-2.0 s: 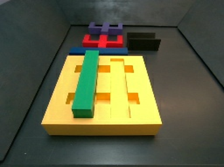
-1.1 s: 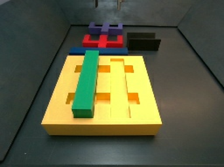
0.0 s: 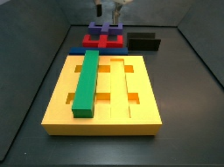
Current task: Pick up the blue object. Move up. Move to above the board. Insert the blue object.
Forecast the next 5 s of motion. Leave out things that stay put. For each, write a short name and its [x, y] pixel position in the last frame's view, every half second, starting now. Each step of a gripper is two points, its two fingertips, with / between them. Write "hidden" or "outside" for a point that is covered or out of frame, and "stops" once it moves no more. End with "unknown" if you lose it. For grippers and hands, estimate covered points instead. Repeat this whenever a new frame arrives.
robot gripper: [99, 17]/[115, 24] [101, 24]/[113, 34] [106, 32]/[108, 44] [103, 36]/[104, 48] [98, 41]/[95, 54] [93, 44]/[90, 57] [91, 46]/[88, 59] [88, 47]/[84, 59] [88, 48]/[83, 59] [88, 49]/[83, 60] [88, 50]/[83, 61]

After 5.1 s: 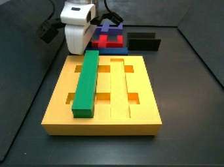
blue rectangular bar: [98, 53] [98, 53] [98, 53] [98, 53] [98, 53] [98, 53] [98, 53] [99, 53] [100, 51] [100, 46] [100, 41]
robot gripper: [88, 51]/[83, 62] [90, 50]/[85, 62] [89, 51]/[84, 62] [86, 51]/[81, 63] [87, 50]/[82, 62] [87, 49]/[83, 60] [87, 49]/[83, 59] [85, 51]/[84, 57] [86, 50]/[85, 55] [86, 45]/[85, 50] [86, 40]/[85, 46]

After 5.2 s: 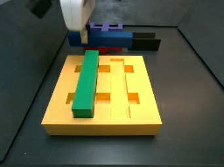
blue rectangular bar: [100, 39] hidden hidden hidden hidden hidden hidden hidden [127, 16] [128, 49] [121, 72]
robot gripper: [86, 38]/[84, 44] outside outside outside outside outside outside outside outside [114, 58]/[142, 57] [109, 83]/[133, 83]

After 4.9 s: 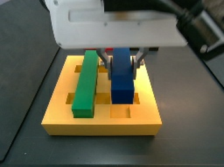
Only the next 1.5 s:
blue rectangular bar: [122, 69] [119, 80] [120, 83] [121, 85]
robot gripper: [110, 80]/[134, 79] [109, 91]/[131, 90] [109, 95]/[131, 95] [110, 98]/[131, 97]

